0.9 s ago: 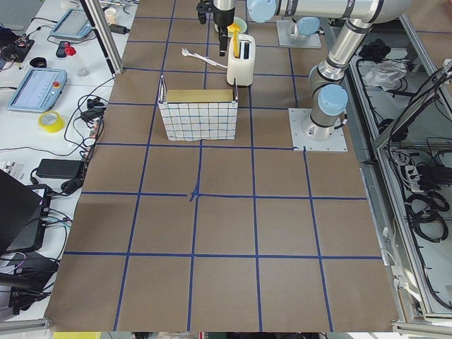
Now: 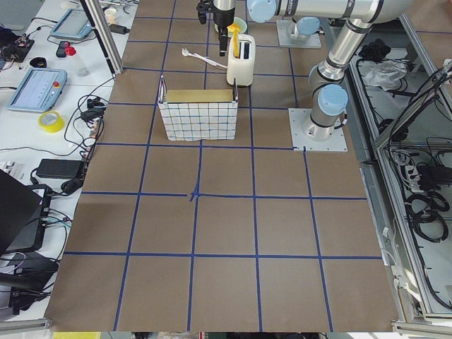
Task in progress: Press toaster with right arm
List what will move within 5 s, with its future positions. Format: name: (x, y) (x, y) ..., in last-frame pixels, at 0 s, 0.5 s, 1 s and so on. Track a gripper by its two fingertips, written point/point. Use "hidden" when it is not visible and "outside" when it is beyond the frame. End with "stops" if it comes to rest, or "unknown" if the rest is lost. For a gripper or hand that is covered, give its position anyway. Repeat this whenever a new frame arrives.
right gripper: outside outside outside outside outside outside (241, 17)/(241, 16) (242, 24)/(242, 23) (242, 29)/(242, 27) (242, 32)/(242, 31) (243, 36)/(243, 35)

